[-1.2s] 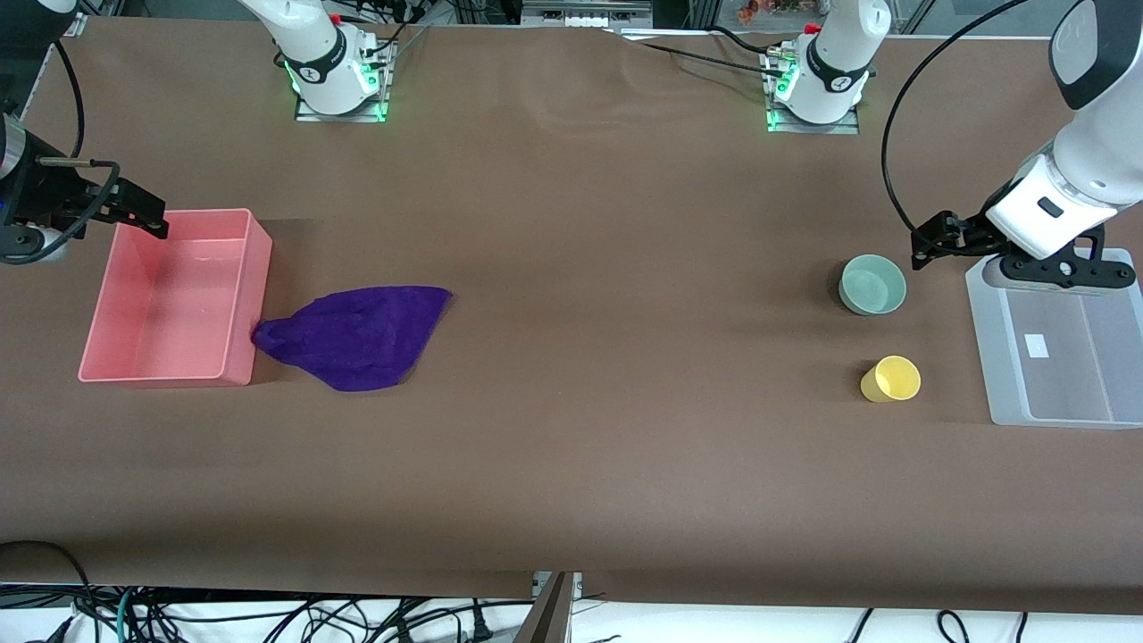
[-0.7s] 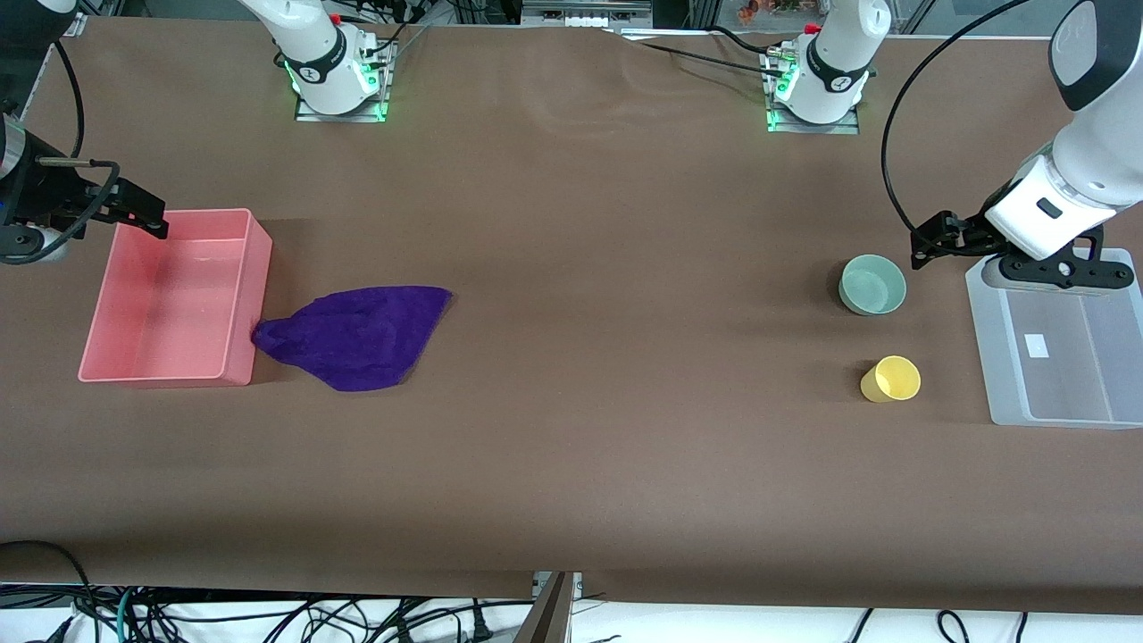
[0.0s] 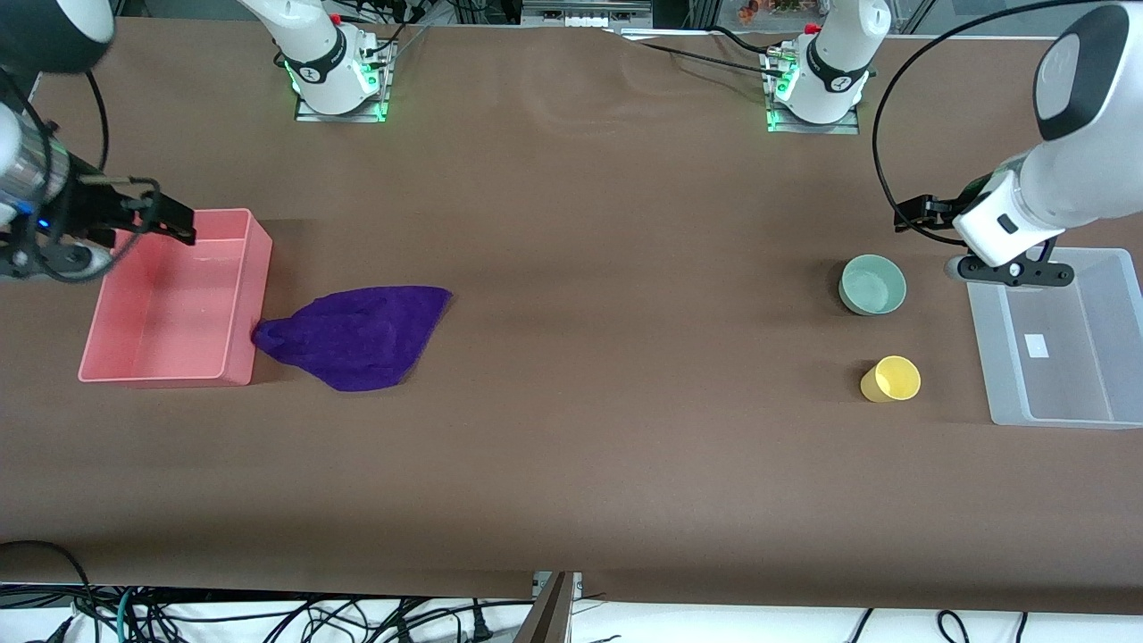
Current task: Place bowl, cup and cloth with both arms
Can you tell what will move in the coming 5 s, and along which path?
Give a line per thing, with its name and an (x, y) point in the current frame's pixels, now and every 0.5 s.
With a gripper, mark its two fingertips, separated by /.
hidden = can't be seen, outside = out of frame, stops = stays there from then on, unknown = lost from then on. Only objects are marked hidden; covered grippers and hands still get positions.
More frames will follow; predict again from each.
green bowl: (872, 284) (872, 284) (872, 284) (872, 284) (941, 275) (1015, 265) (1045, 272) (1045, 290) (1045, 309) (1045, 309) hidden
purple cloth: (357, 336) (357, 336) (357, 336) (357, 336) (358, 339) (359, 342) (305, 325) (213, 294) (122, 263) (150, 277) (194, 304)
robot's left gripper: (902, 225)/(964, 231) (909, 259)/(961, 275) (873, 279)/(917, 296) (882, 295)/(907, 305) (901, 300)/(902, 300) (1007, 280)/(1009, 281) (1101, 291)/(1102, 291) (1070, 318)/(1072, 318) (1068, 321)/(1099, 335) (969, 333)/(1021, 345) (901, 371)/(947, 377)
robot's right gripper: (118, 241)/(191, 239) (231, 286)/(290, 280) (333, 308)/(382, 299) (378, 328)/(421, 318) (393, 333)/(416, 327) (401, 332)/(403, 331) (377, 330)/(379, 329) (234, 285)/(236, 284) (70, 238)/(72, 237) (101, 260)/(103, 259) (83, 264)/(119, 251)

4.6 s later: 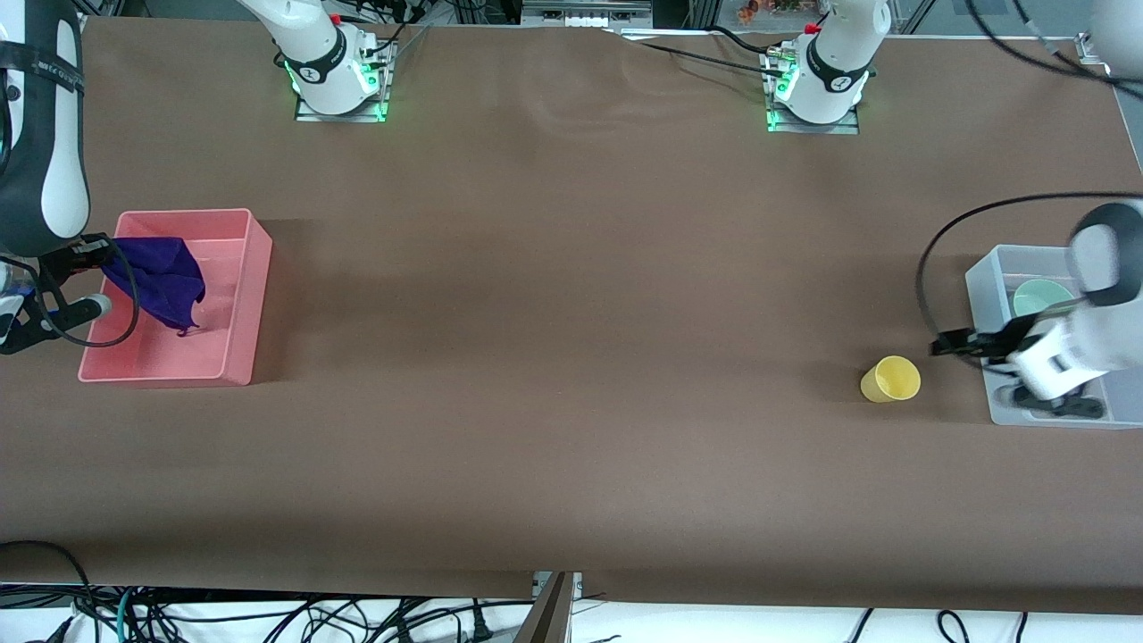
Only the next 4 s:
yellow cup: (891, 379) (891, 379) (891, 376) (929, 348) (1036, 296) (1059, 285) (1054, 291) stops
purple cloth: (157, 280) (203, 310) stops
robot's left gripper: (938, 346)/(989, 355) (899, 371)/(943, 377) (908, 375)/(916, 376) (941, 359)/(943, 359) (1080, 294)/(1082, 295) (1085, 288)/(1087, 289) (1077, 290)/(1095, 297) (1074, 279)/(1133, 302) (1008, 270)/(1078, 291)
robot's right gripper: (104, 260)/(107, 258) (76, 264)/(121, 249) (70, 242)/(145, 224) (37, 234)/(120, 219) (63, 222)/(141, 218) stops

